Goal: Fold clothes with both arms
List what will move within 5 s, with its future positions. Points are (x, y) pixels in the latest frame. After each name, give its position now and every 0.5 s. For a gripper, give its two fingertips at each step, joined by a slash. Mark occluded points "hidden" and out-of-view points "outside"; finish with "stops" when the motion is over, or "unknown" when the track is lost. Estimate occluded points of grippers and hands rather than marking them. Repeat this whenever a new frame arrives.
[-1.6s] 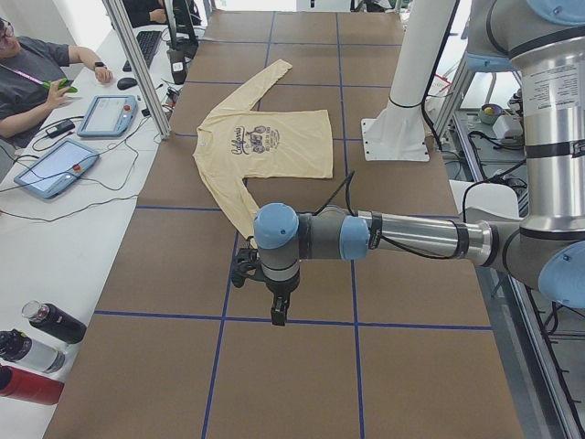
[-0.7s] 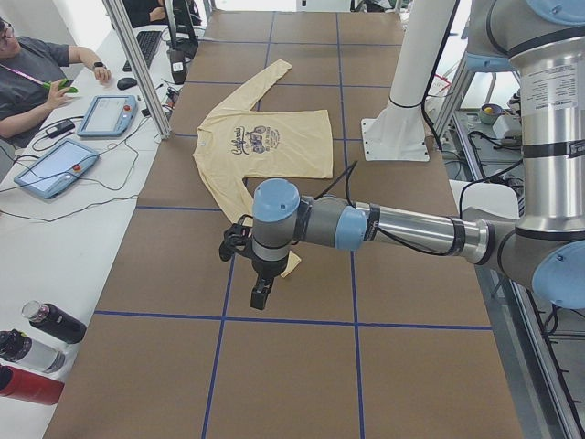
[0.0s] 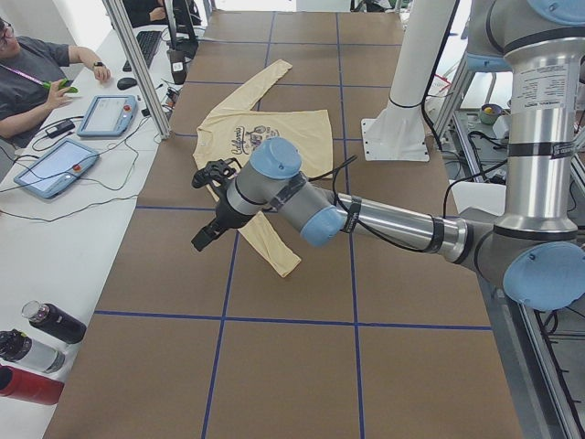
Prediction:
robot's left gripper: (199, 248)/(224, 229) (192, 231)/(216, 210) (200, 230)/(225, 211) (202, 232)/(227, 213) (203, 233)/(228, 214) stops
robot's right gripper: (289, 2)/outside (281, 6)/outside (276, 33)/(274, 26) (274, 56)/(272, 49) (276, 61)/(275, 55) (279, 64)/(278, 58) (281, 63)/(280, 59) (281, 63)/(281, 60) (280, 64)/(280, 61) (280, 62)/(280, 62) (270, 55)/(270, 55)

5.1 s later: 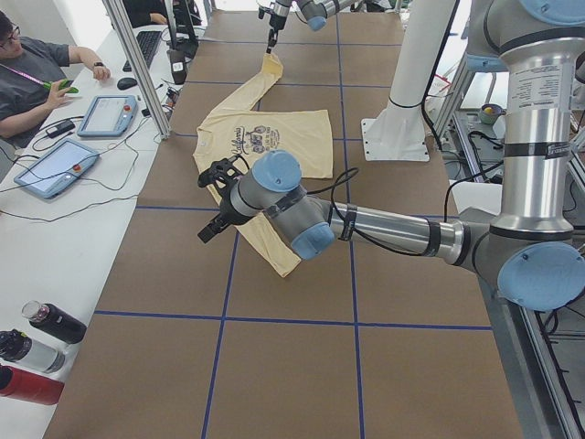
robot's left gripper: (204, 237)/(229, 217) (204, 237)/(229, 217) (205, 239)/(229, 219) (205, 242)/(229, 221) (205, 243)/(228, 222) (205, 243)/(228, 222) (205, 243)/(229, 222) (206, 246)/(230, 225) (229, 253)/(249, 232) (251, 263)/(268, 240) (261, 273)/(275, 249)
robot's right gripper: (268, 55)/(268, 55) (250, 64)/(250, 64) (234, 92)/(234, 92) (232, 124)/(232, 123) (237, 143)/(237, 143) (231, 146)/(232, 145) (226, 146)/(228, 142) (223, 138)/(231, 125) (235, 117)/(240, 104) (258, 81)/(259, 70) (274, 56)/(271, 45)

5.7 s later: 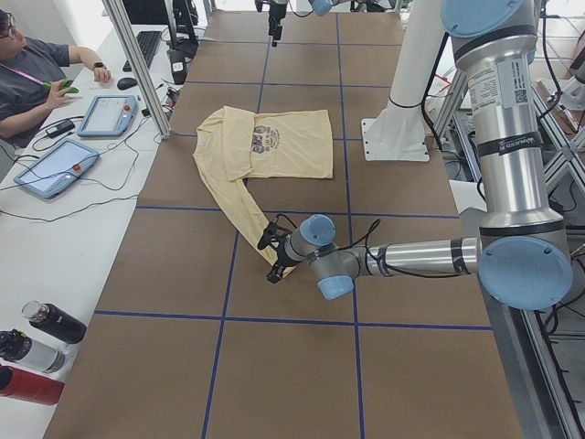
yellow long-sleeve shirt: (255, 161) (255, 161) (255, 161) (255, 161) (255, 160) (256, 156) (257, 152) (257, 149) stops
robot's left gripper: (269, 276)/(279, 256) (275, 275)/(283, 260) (278, 276)/(284, 266) (279, 275)/(283, 268) (283, 262)/(283, 262) (268, 227)/(268, 227) (240, 161)/(240, 161) (227, 115)/(227, 115) (228, 91)/(228, 91) (235, 88)/(235, 88) (232, 96)/(232, 89)

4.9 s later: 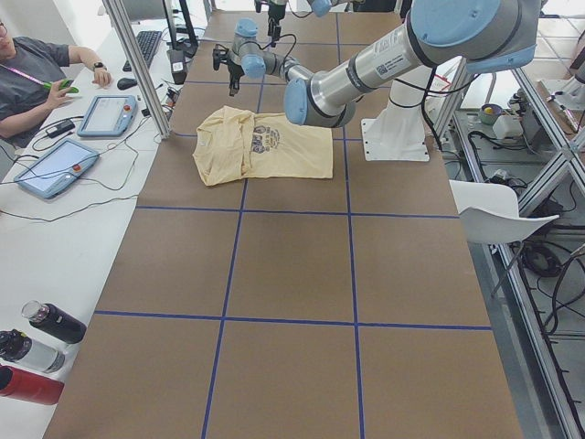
robot's left gripper: (232, 95)/(232, 90) (234, 96)/(234, 80) (252, 116)/(255, 98) (279, 133)/(284, 114) (307, 157)/(309, 139) (321, 169)/(323, 152) (324, 177)/(325, 161) (325, 180)/(326, 168) (325, 178)/(326, 169) (326, 180)/(327, 171) (328, 180)/(328, 173)
robot's right gripper: (273, 49)/(270, 38) (273, 49)/(270, 39) (279, 59)/(277, 50) (298, 78)/(297, 68) (310, 87)/(309, 76) stops

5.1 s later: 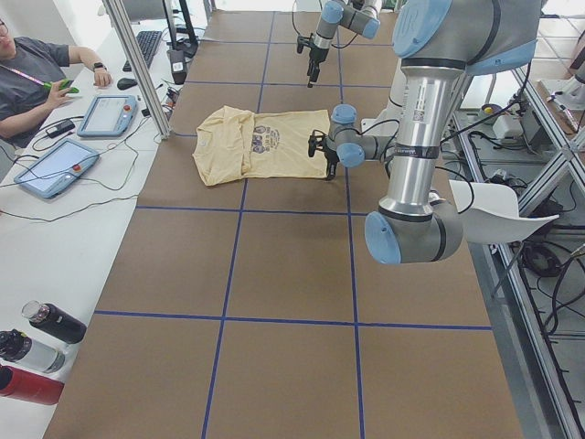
robot's right gripper: (310, 88)/(309, 77) (310, 88)/(309, 77) (313, 93)/(313, 82) (324, 110)/(323, 98) (327, 114)/(326, 106) (327, 114)/(327, 108) stops

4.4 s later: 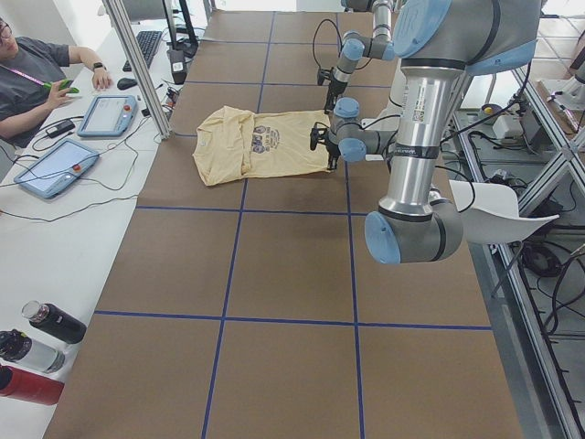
yellow long-sleeve shirt: (261, 145) (261, 144) (263, 143) (284, 137) (302, 133) (301, 137) (300, 141) (298, 143) (293, 144) stops
robot's left gripper: (330, 169)/(330, 169) (330, 169)/(330, 169) (330, 165)/(330, 164) (340, 149)/(340, 149) (377, 123)/(377, 123) (374, 127)/(374, 127) (344, 138)/(344, 138) (316, 141)/(316, 141) (293, 145)/(293, 145) (277, 154)/(277, 154) (267, 159)/(267, 159)
robot's right gripper: (327, 114)/(327, 111) (327, 114)/(327, 112) (324, 108)/(324, 107) (335, 87)/(335, 86) (361, 73)/(361, 73) (351, 75)/(351, 75) (328, 86)/(328, 86) (311, 88)/(311, 88) (295, 88)/(295, 88) (280, 94)/(280, 93) (270, 99)/(270, 99)

